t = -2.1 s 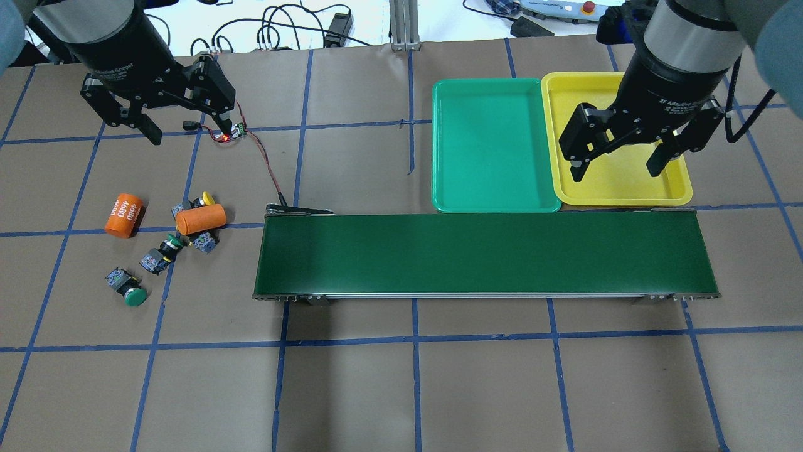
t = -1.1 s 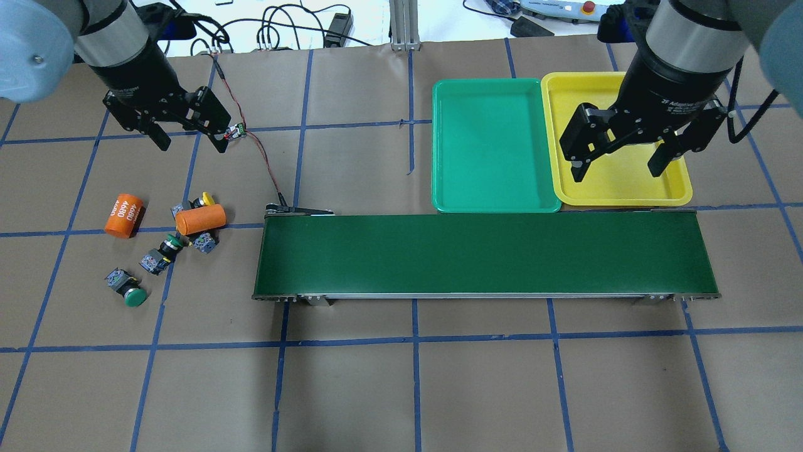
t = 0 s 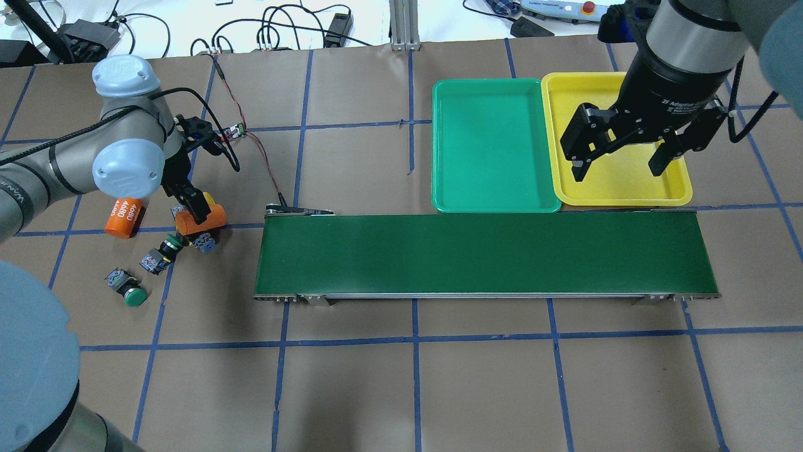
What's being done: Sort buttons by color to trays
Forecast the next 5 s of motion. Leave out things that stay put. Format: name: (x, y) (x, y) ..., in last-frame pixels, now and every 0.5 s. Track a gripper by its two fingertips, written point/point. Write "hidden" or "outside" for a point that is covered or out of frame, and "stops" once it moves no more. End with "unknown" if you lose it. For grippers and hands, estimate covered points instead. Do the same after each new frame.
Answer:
plain orange cylinder: (201, 220) (201, 219) (201, 217) (205, 211) (240, 224) (290, 249) (302, 255) (308, 255) (316, 254) (328, 254) (339, 254)
robot's left gripper: (176, 197)/(203, 222) (186, 204)/(211, 227) (197, 213)/(211, 225) (208, 203)/(220, 217) (266, 217)/(270, 239) (294, 240)/(296, 264) (303, 248)/(307, 271) (299, 237)/(307, 275) (267, 219)/(279, 261) (177, 225)/(200, 258) (117, 206)/(151, 222)

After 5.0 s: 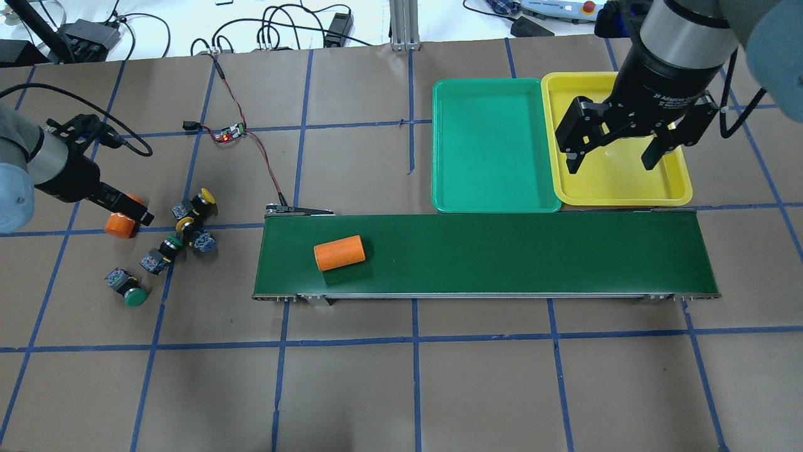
plain orange cylinder: (339, 254) (351, 253) (361, 252) (372, 252) (383, 252) (394, 251) (404, 251) (414, 251) (427, 251) (434, 251) (449, 251)
orange cylinder marked 4680: (123, 215) (123, 215) (124, 215) (129, 218) (148, 204) (195, 210) (259, 238) (292, 254) (300, 256) (309, 258) (323, 253)
robot's left gripper: (118, 206)/(151, 222) (107, 204)/(146, 208) (109, 210)/(148, 212) (119, 215)/(146, 218) (129, 207)/(149, 210) (206, 189)/(221, 201) (267, 234)/(276, 255) (297, 244)/(300, 267) (302, 246)/(303, 271) (300, 225)/(302, 268) (267, 205)/(275, 248)

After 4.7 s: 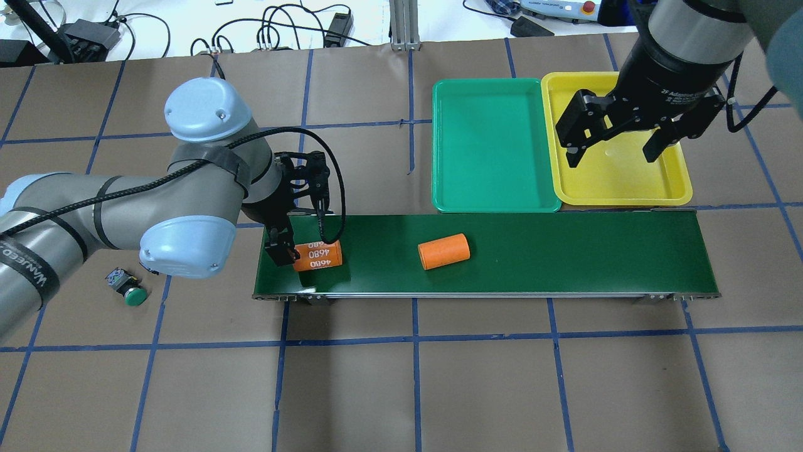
plain orange cylinder: (443, 251) (454, 251) (465, 251) (475, 251) (486, 251) (498, 251) (509, 251) (518, 251) (528, 251) (543, 250) (556, 250)
orange cylinder marked 4680: (317, 255) (326, 251) (336, 247) (346, 249) (357, 249) (368, 249) (379, 249) (389, 249) (398, 249) (412, 249) (425, 249)
yellow push button: hidden hidden (193, 206) (193, 206) (193, 206) (191, 204) (208, 199) (239, 203) (281, 235) (310, 254) (326, 257)
robot's left gripper: (291, 212)/(295, 258) (238, 190)/(253, 228) (186, 163)/(211, 190) (167, 190)/(191, 209) (173, 197)/(200, 212) (184, 201)/(204, 211) (189, 197)/(204, 202) (245, 204)/(266, 203) (287, 250)/(310, 246) (298, 260)/(330, 255) (237, 224)/(286, 216)

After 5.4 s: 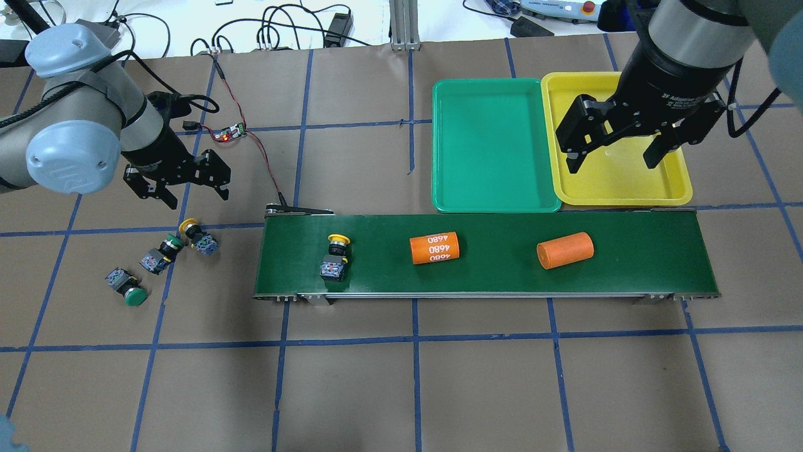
plain orange cylinder: (565, 250) (579, 250) (592, 250) (604, 250) (616, 250) (626, 250) (639, 250) (653, 250) (666, 250) (676, 250) (689, 250)
orange cylinder marked 4680: (434, 249) (448, 249) (460, 249) (472, 248) (483, 247) (493, 247) (506, 247) (520, 247) (531, 247) (541, 247) (553, 247)
yellow push button: (335, 257) (349, 257) (361, 257) (373, 257) (384, 257) (393, 257) (405, 257) (419, 257) (430, 257) (440, 257) (453, 257)
yellow push button: (198, 236) (198, 236) (198, 236) (199, 237) (201, 239) (201, 239) (200, 237) (204, 228) (239, 230) (292, 250) (315, 264)
green push button: (162, 254) (162, 254) (163, 256) (163, 258) (160, 261) (150, 265) stops
robot's left gripper: (175, 204)/(221, 195) (162, 219)/(206, 204) (177, 242)/(218, 223) (186, 254)/(225, 234) (183, 254)/(224, 237) (188, 252)/(231, 235) (189, 243)/(221, 232) (193, 231)/(212, 225) (227, 225)/(246, 221) (302, 253)/(322, 254) (310, 267)/(331, 267)
robot's right gripper: (573, 168)/(644, 164) (573, 174)/(645, 170) (574, 176)/(645, 173) (575, 177)/(646, 174) (575, 179)/(646, 175) (572, 184)/(642, 181) (557, 201)/(620, 198) (539, 211)/(600, 210) (493, 215)/(550, 213) (463, 225)/(519, 226) (458, 234)/(511, 237)

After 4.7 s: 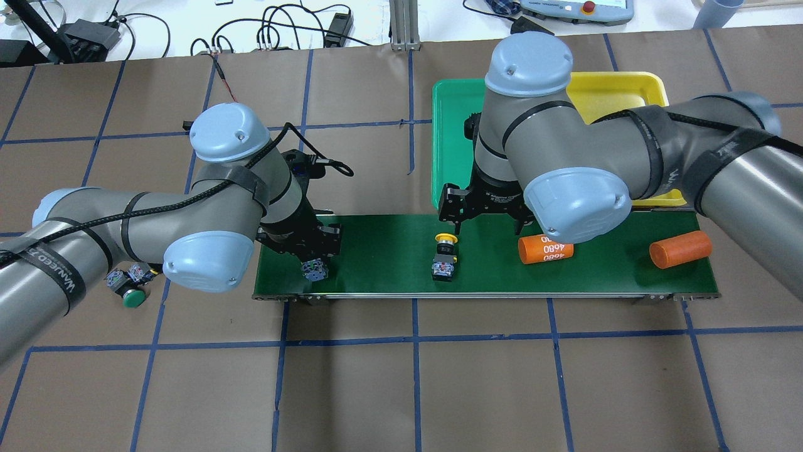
plain orange cylinder: (680, 250) (694, 250) (704, 250) hidden hidden (745, 232) (745, 232) hidden hidden hidden hidden
orange cylinder marked 4680: (546, 247) (559, 247) (571, 247) (581, 247) (589, 247) (605, 246) (615, 246) (628, 245) (641, 245) (653, 245) (665, 245)
yellow push button: (444, 257) (459, 257) (470, 256) (476, 256) (479, 248) (523, 188) (554, 156) (576, 152) (597, 147) stops
yellow push button: (311, 260) (317, 266) (326, 266) (335, 266) (343, 266) (359, 266) (369, 266) (381, 266) (394, 266) (405, 266) (417, 266)
green push button: (151, 265) (151, 265) (151, 265) (151, 265) (151, 265) (151, 265) (150, 265) (150, 267) (149, 268) (158, 262) (172, 253)
robot's left gripper: (310, 262)/(330, 263) (303, 260)/(335, 261) (249, 224)/(300, 220) (163, 230)/(207, 223) (136, 235)/(174, 238) (133, 233)/(167, 242) (151, 259)/(182, 270) (148, 263)/(179, 275) (141, 266)/(170, 281) (148, 267)/(164, 276) (149, 252)/(167, 258)
robot's right gripper: (459, 231)/(514, 232) (453, 235)/(505, 238) (444, 244)/(493, 246) (452, 257)/(494, 259) (467, 253)/(489, 254) (509, 193)/(531, 197) (548, 148)/(570, 150) (581, 139)/(601, 139) (592, 146)/(612, 146) (590, 144)/(617, 144) (586, 134)/(633, 134)

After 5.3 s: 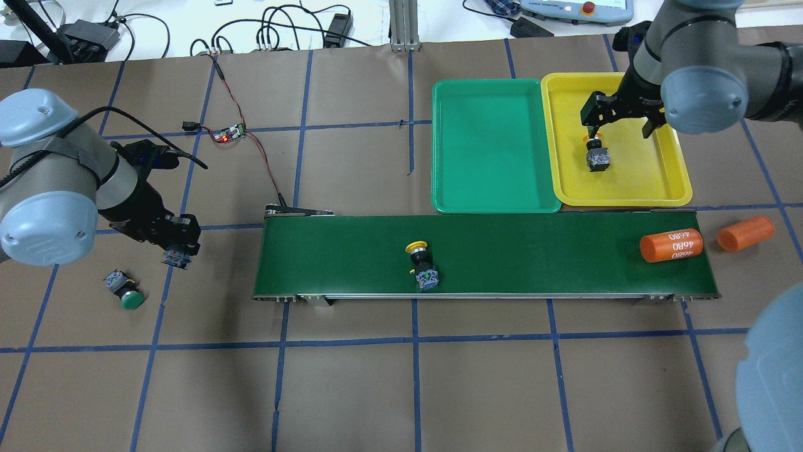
orange cylinder marked 4680: (671, 245) (684, 245) (696, 244) (716, 244) (730, 241) (717, 230) (707, 223) stops
yellow push button: (423, 266) (436, 265) (447, 265) (459, 265) (470, 265) (482, 265) (494, 265) (503, 265) (515, 265) (542, 234) (576, 190)
green push button: (179, 247) (268, 259) (301, 267) (311, 266) (321, 265) (333, 265) (345, 265) (354, 265) (369, 264) (381, 264) (390, 264)
robot's left gripper: (178, 249)/(199, 250) (268, 263)/(291, 260) (295, 277)/(318, 274) (299, 270)/(324, 266) (274, 237)/(322, 231) (178, 236)/(227, 224) (107, 265)/(152, 243) (113, 274)/(154, 251) (93, 293)/(138, 271) (107, 295)/(140, 280) (112, 283)/(132, 275)
robot's right gripper: (594, 133)/(644, 133) (608, 160)/(666, 160) (598, 196)/(656, 197) (581, 216)/(638, 215) (552, 227)/(608, 228) (519, 236)/(573, 234) (493, 245)/(545, 244) (491, 260)/(542, 258) (504, 270)/(529, 269) (523, 238)/(545, 237) (582, 179)/(605, 180)

